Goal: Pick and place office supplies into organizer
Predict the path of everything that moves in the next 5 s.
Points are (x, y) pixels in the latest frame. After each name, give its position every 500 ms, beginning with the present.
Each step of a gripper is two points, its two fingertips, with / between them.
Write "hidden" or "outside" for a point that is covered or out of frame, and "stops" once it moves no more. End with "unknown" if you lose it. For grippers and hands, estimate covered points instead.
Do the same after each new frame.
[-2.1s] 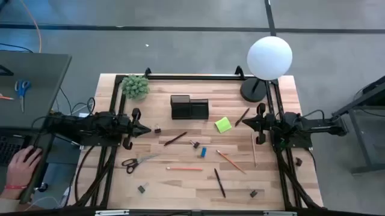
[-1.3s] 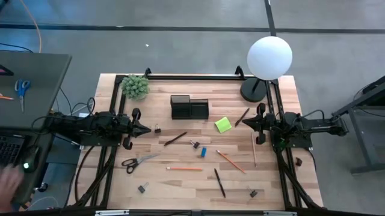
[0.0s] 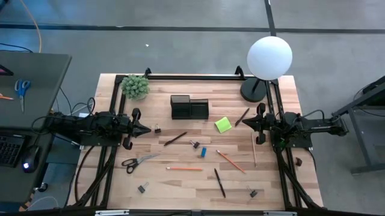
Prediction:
robot's left gripper: (151, 131)/(151, 131) (151, 131)/(151, 131) (151, 132)/(151, 132) (151, 130)/(151, 130) (149, 115)/(149, 115) (148, 118)/(148, 118) (155, 126)/(155, 126) stops
robot's right gripper: (242, 121)/(242, 121) (242, 121)/(242, 121) (242, 121)/(242, 121) (242, 119)/(242, 119) (242, 110)/(243, 110) (232, 109)/(233, 108) (227, 116)/(229, 115) (223, 120)/(226, 119) (224, 122)/(225, 121) (222, 121)/(222, 121) (222, 119)/(225, 117)

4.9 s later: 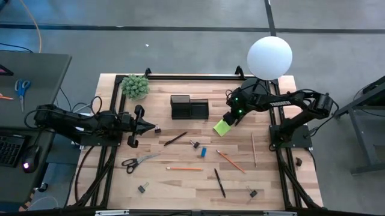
green sticky note pad: (222, 127) (222, 127) (221, 128) (221, 129) (221, 129) (221, 133) (222, 136) (218, 130) (206, 112) (200, 106) (199, 108)
robot's right gripper: (222, 120)/(224, 118) (222, 123)/(224, 121) (222, 124)/(224, 122) (221, 126)/(224, 124) (221, 124)/(223, 121) (220, 131)/(222, 129) (223, 133)/(223, 133) (211, 114)/(211, 114) (205, 101)/(205, 101) (202, 103)/(202, 103) (202, 106)/(204, 105)

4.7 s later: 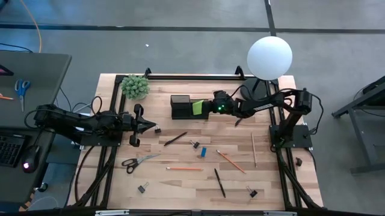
robot's left gripper: (156, 125)/(156, 125) (156, 125)/(156, 125) (156, 125)/(156, 125) (157, 128)/(157, 128) (158, 124)/(158, 125) (160, 120)/(160, 120) (162, 120)/(162, 120) (163, 122)/(163, 122) stops
robot's right gripper: (202, 104)/(202, 104) (200, 105)/(203, 104) (196, 107)/(198, 106) (203, 111)/(205, 107) (206, 122)/(207, 118) (203, 138)/(204, 133) (196, 150)/(197, 143) (193, 147)/(198, 137) (194, 149)/(199, 140) (196, 149)/(199, 142) (190, 136)/(192, 132)

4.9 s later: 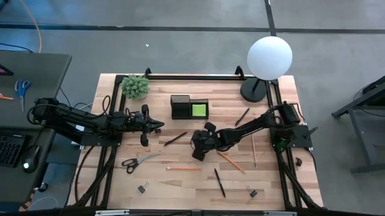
robot's left gripper: (164, 124)/(164, 124) (164, 124)/(164, 124) (164, 124)/(164, 124) (165, 124)/(165, 125) (164, 124)/(164, 124) (165, 126)/(165, 126) (163, 121)/(164, 123) (160, 125)/(166, 131) (151, 126)/(160, 133) (155, 124)/(164, 128) (152, 127)/(162, 131)
robot's right gripper: (193, 141)/(195, 137) (183, 114)/(185, 109) (181, 112)/(184, 104) (182, 124)/(184, 116) (178, 137)/(178, 130) (173, 139)/(173, 134) (177, 144)/(176, 138) (187, 131)/(187, 126) (197, 137)/(196, 132) stops

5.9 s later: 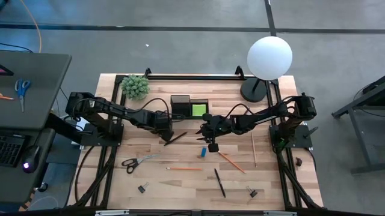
robot's left gripper: (160, 129)/(164, 131) (170, 131)/(172, 133) (162, 129)/(165, 132) (160, 127)/(169, 133) (161, 130)/(168, 136) (163, 131)/(167, 135) (172, 119)/(174, 124) (178, 105)/(179, 110) (177, 106)/(178, 110) (176, 105)/(179, 112) (164, 114)/(167, 123)

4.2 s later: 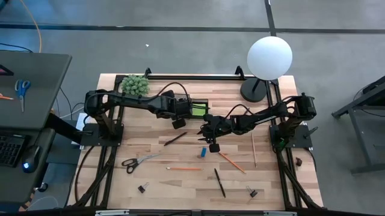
black pen: (176, 139) (176, 139) (176, 139) (176, 139) (176, 139) (176, 139) (176, 139) (176, 134) (174, 122) (173, 96) (173, 90)
robot's left gripper: (176, 105)/(178, 110) (175, 106)/(179, 116) (162, 121)/(164, 128) (178, 135)/(178, 140) (180, 139)/(179, 142) (164, 139)/(164, 140) (161, 139)/(161, 140) (157, 136)/(157, 137) (154, 129)/(154, 130) stops
robot's right gripper: (197, 140)/(197, 135) (197, 140)/(197, 135) (196, 139)/(195, 135) (198, 146)/(197, 141) (187, 142)/(187, 137) (174, 141)/(173, 136) (175, 143)/(174, 139) (176, 141)/(176, 140) (172, 127)/(172, 126) (167, 93)/(168, 92) (171, 90)/(172, 89)

